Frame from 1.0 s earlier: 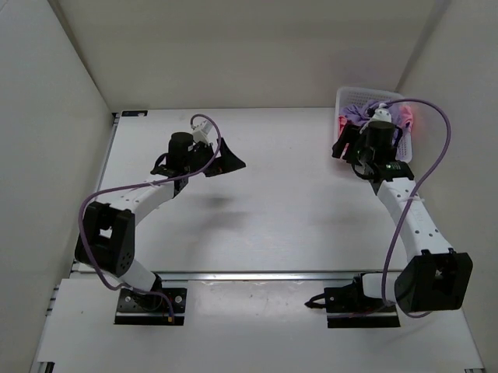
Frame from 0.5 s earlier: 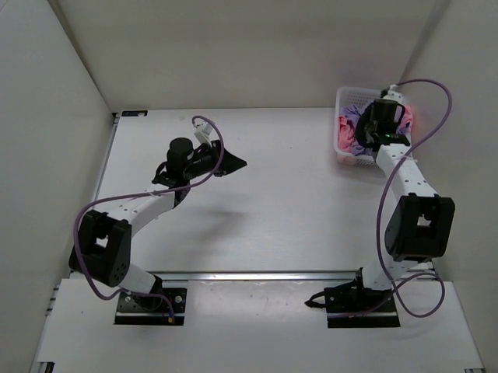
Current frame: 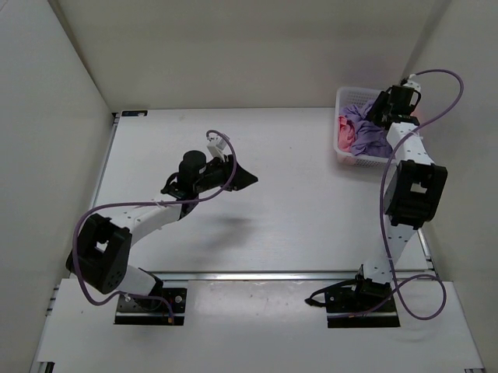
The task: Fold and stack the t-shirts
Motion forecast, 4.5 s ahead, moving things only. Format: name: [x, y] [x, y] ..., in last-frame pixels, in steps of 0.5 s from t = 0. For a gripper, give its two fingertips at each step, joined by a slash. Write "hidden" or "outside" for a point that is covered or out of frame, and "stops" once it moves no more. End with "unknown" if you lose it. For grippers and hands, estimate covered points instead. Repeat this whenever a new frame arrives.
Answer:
purple t-shirt: [370, 129] [370, 125] [355, 111] [269, 143] [250, 158] [254, 167] [258, 176] [258, 177] [252, 169] [247, 160]
robot's left gripper: [252, 178]/[258, 179] [249, 178]/[256, 179] [239, 165]/[246, 164] [196, 151]/[203, 147] [207, 159]/[217, 156] [195, 211]/[208, 204] [189, 217]/[206, 208] [199, 210]/[200, 210] [182, 138]/[192, 130] [178, 189]/[190, 178]
robot's right gripper: [374, 116]/[388, 122] [380, 118]/[380, 118] [356, 57]/[356, 57] [309, 58]/[309, 58] [276, 129]/[276, 129] [302, 107]/[305, 107] [295, 124]/[301, 125] [292, 115]/[298, 115] [299, 156]/[305, 158] [321, 172]/[330, 176]

